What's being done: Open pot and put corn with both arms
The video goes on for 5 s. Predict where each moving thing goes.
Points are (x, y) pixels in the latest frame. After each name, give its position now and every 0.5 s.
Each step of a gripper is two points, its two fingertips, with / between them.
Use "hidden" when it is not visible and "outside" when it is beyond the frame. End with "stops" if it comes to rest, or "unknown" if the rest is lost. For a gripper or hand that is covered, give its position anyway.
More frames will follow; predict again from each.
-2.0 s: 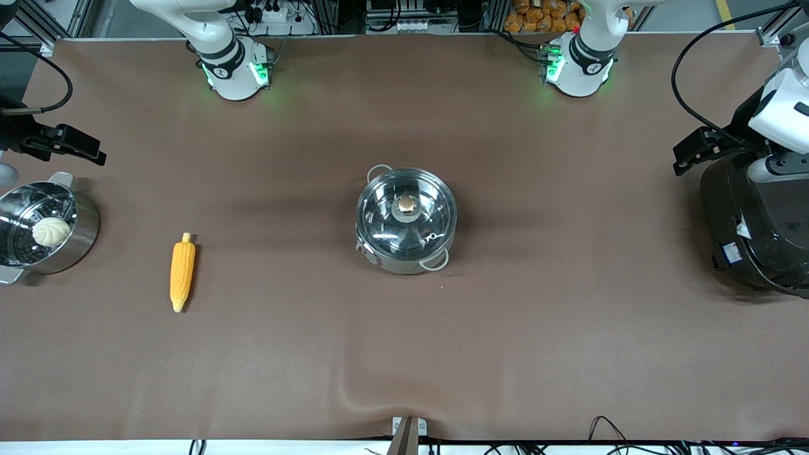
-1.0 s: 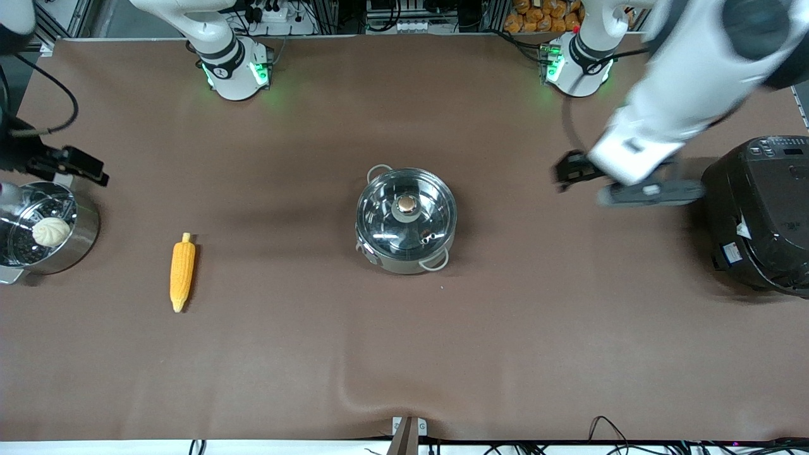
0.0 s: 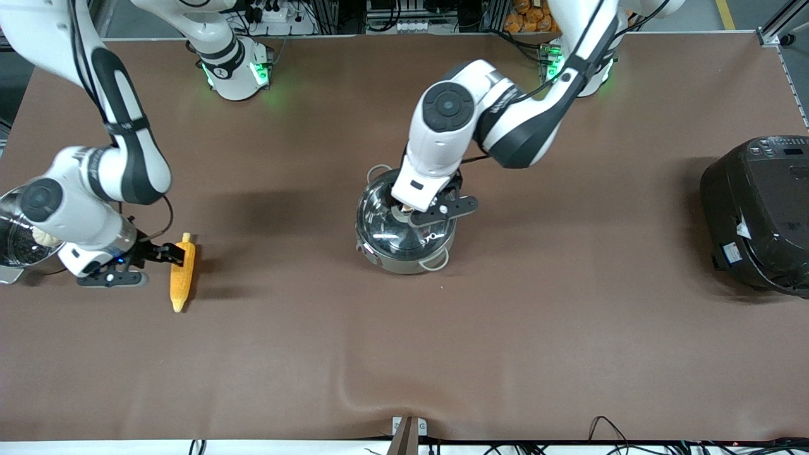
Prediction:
yellow corn cob: (182, 273) (182, 273) (182, 273) (185, 270) (183, 269) (190, 260) (238, 231) (338, 196) (391, 204) (408, 216) (408, 219)
glass pot lid: (406, 214) (406, 214) (406, 214) (406, 214) (406, 214) (423, 213) (524, 222) (606, 252) (600, 260) (589, 253) (591, 248)
robot's left gripper: (400, 207)/(438, 196) (394, 211)/(428, 202) (392, 208)/(423, 200) (395, 209)/(416, 203) (395, 209)/(415, 204) (405, 204)/(425, 199) (516, 213)/(540, 206) (615, 251)/(638, 245) (604, 258)/(624, 254) (587, 250)/(605, 246) (592, 244)/(608, 240)
robot's right gripper: (141, 264)/(178, 263) (158, 275)/(192, 273) (161, 275)/(193, 273) (178, 270)/(192, 268) (176, 270)/(189, 269) (181, 264)/(195, 263) (232, 233)/(247, 234) (333, 193)/(348, 195) (393, 196)/(407, 199) (404, 214)/(417, 216) (401, 219)/(417, 221)

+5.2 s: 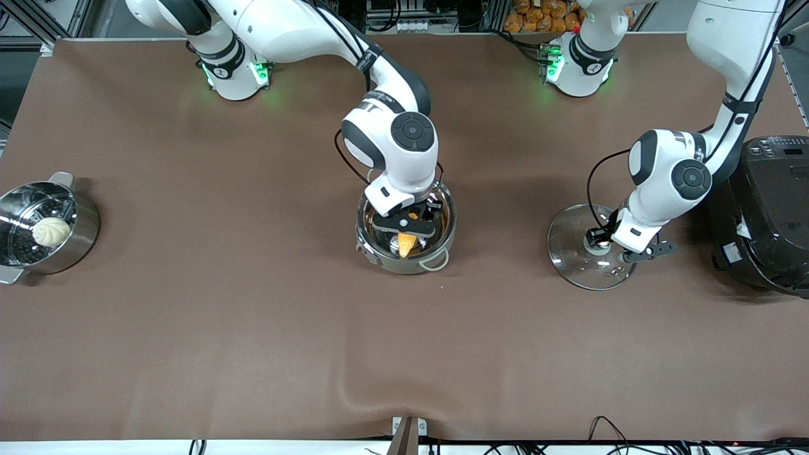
robot's left gripper: (592, 244)/(608, 240) (595, 250)/(623, 243) (634, 230)/(677, 223) (655, 206)/(706, 200) (659, 193)/(712, 188) (658, 181)/(712, 176) (651, 178)/(705, 174) stops
robot's right gripper: (396, 218)/(421, 223) (386, 219)/(423, 225) (301, 199)/(346, 207) (119, 163)/(173, 166) (2, 153)/(60, 153) (9, 159)/(65, 159) (13, 160)/(69, 160) (20, 158)/(74, 158) (25, 156)/(78, 157) stops

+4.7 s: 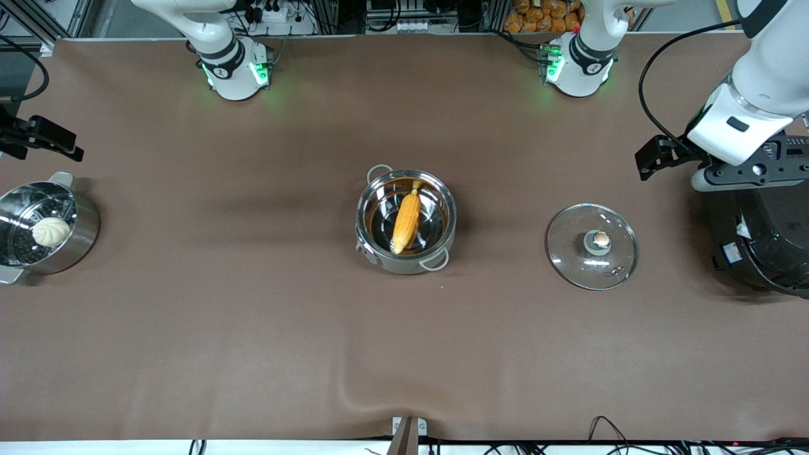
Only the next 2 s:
robot's left gripper: (643, 177)/(698, 173) (646, 177)/(700, 173) (653, 176)/(707, 172) (678, 164)/(729, 157) (679, 161)/(730, 153)

